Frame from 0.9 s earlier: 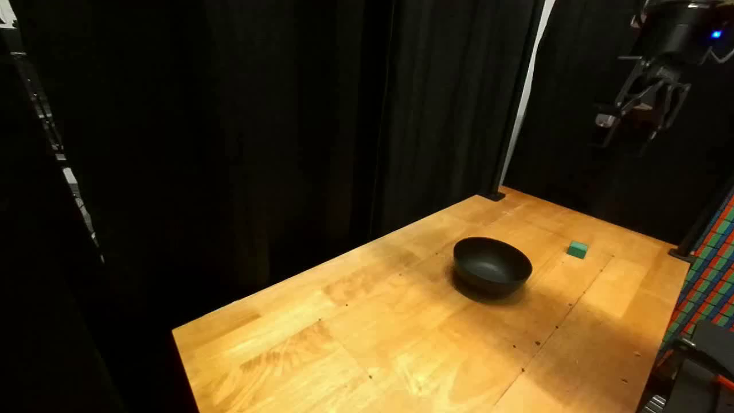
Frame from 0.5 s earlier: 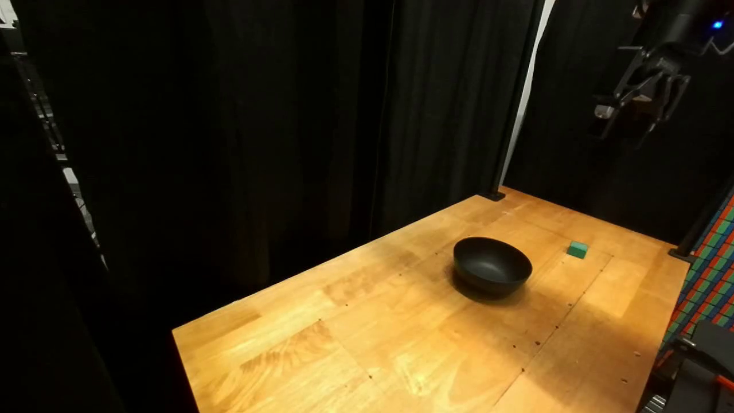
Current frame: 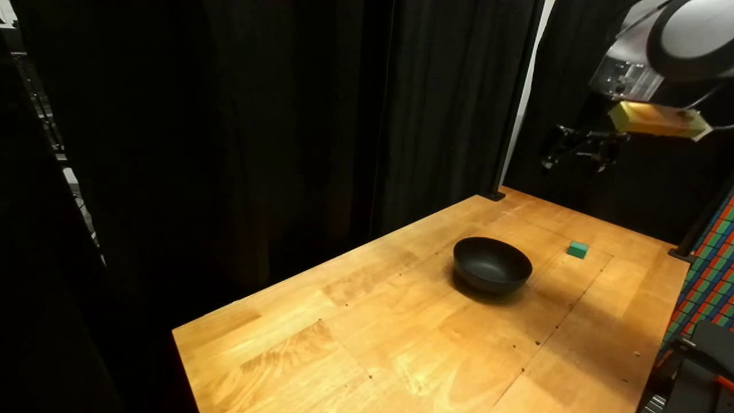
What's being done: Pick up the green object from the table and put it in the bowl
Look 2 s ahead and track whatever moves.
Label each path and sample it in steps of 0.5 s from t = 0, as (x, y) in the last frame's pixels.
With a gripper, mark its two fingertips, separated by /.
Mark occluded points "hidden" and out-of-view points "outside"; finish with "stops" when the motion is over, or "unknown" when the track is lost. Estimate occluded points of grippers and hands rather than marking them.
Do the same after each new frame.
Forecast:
green block: (577, 249) (577, 249) (577, 249) (576, 248) (567, 231)
gripper: (584, 180)/(546, 179) (601, 210)/(562, 206) (604, 239)/(566, 230) (592, 255)/(566, 247) (578, 238)/(561, 232)

